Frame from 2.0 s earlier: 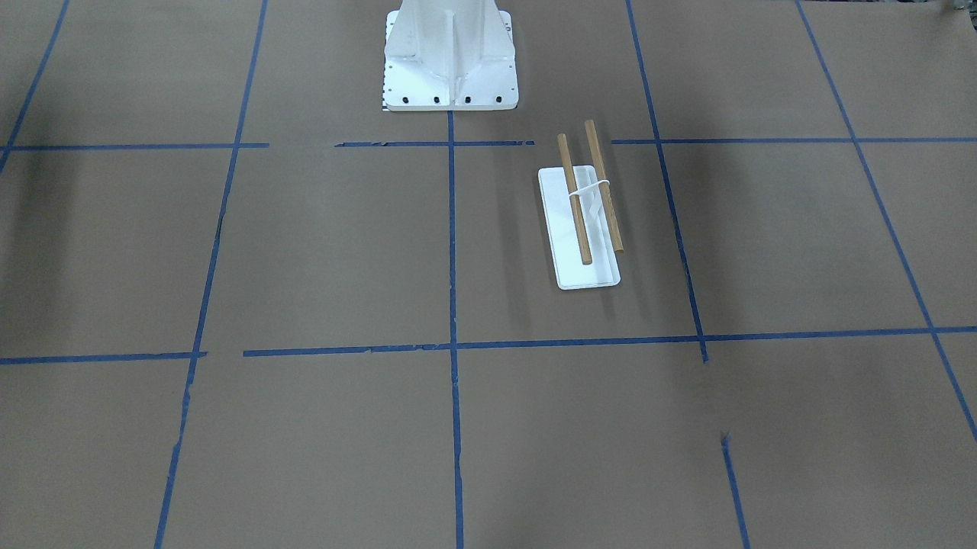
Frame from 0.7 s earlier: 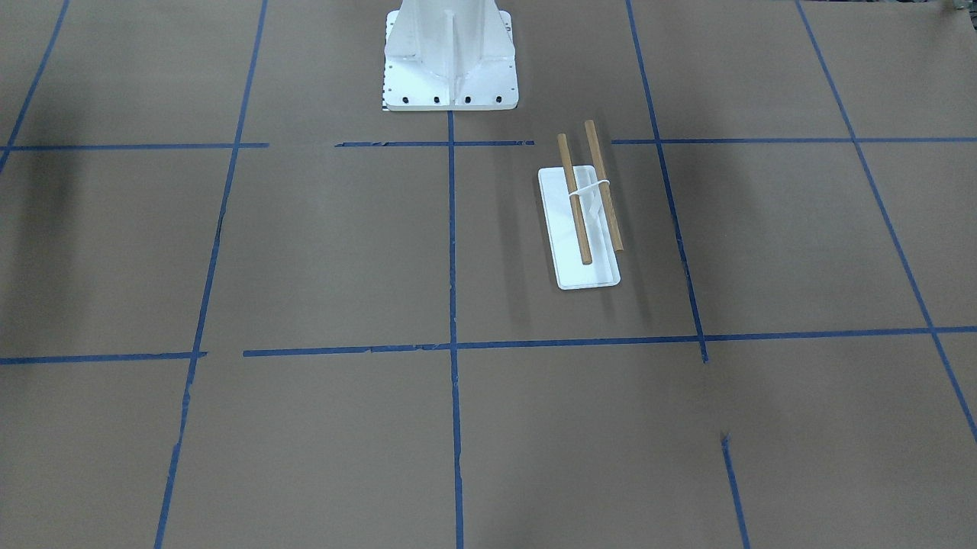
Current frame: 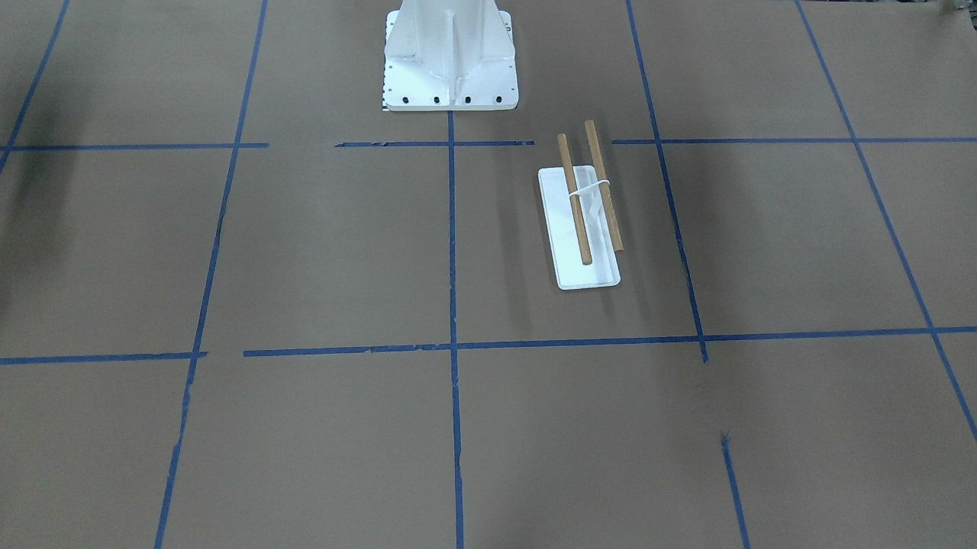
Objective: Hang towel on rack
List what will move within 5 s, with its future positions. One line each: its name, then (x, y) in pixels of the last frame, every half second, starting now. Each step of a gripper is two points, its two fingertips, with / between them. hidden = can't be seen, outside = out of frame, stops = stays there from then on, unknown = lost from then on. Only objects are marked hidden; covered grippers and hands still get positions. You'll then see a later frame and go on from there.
purple towel: hidden hidden hidden hidden hidden hidden (3, 253) (95, 261) (209, 272) (308, 274) (374, 257)
robot's left gripper: outside outside outside outside outside outside outside outside/(939, 238) (869, 277)/(813, 253) (668, 271)/(625, 259) (548, 244)/(512, 241)
robot's right gripper: outside outside outside outside outside outside outside outside (81, 223)/(79, 224) (282, 219)/(280, 220) (359, 197)/(358, 198)

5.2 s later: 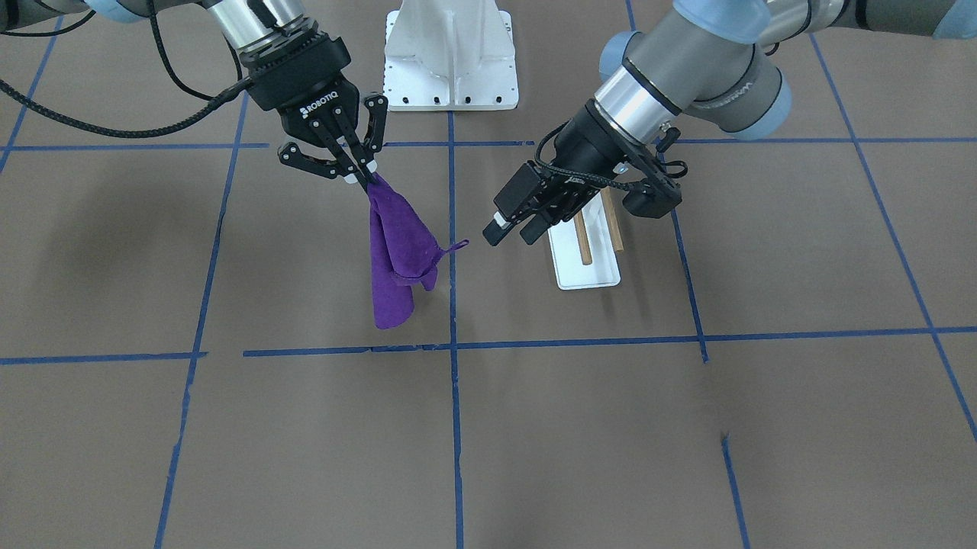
purple towel: (400, 250) (408, 247) (417, 244) (421, 241) (421, 239) (420, 238) (420, 238) (420, 238) (437, 254) (461, 278) (506, 267)
robot's left gripper: (523, 240)/(489, 239) (487, 235)/(453, 241) (463, 228)/(430, 237) (460, 226)/(427, 235) (462, 220)/(427, 227) (459, 220)/(428, 227) (451, 230)/(443, 232) (453, 232)/(447, 232) (452, 232)/(451, 232) (484, 217)/(483, 217) (572, 194)/(571, 194)
robot's right gripper: (376, 193)/(375, 194) (398, 183)/(396, 183) (409, 173)/(408, 173) (413, 168)/(412, 169) (413, 168)/(412, 169) (413, 168)/(412, 169) (409, 170)/(408, 170) (407, 172)/(406, 173) (405, 176)/(385, 187) (358, 189)/(290, 212) (217, 228)/(139, 248)

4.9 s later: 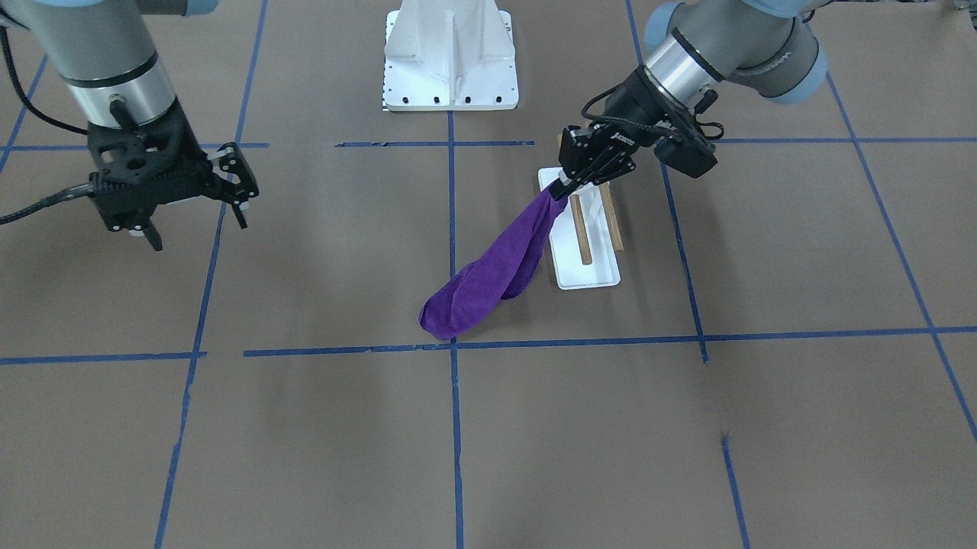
purple towel: (496, 271) (557, 241) (580, 232) (576, 236) stops
robot's left gripper: (555, 197)/(554, 197) (667, 192)/(667, 191) (708, 208)/(707, 208) (772, 239)/(733, 219) (941, 266)/(876, 243) outside outside outside outside stops
robot's right gripper: (240, 224)/(163, 244) (113, 236)/(30, 254) (12, 228)/outside outside outside outside outside stops

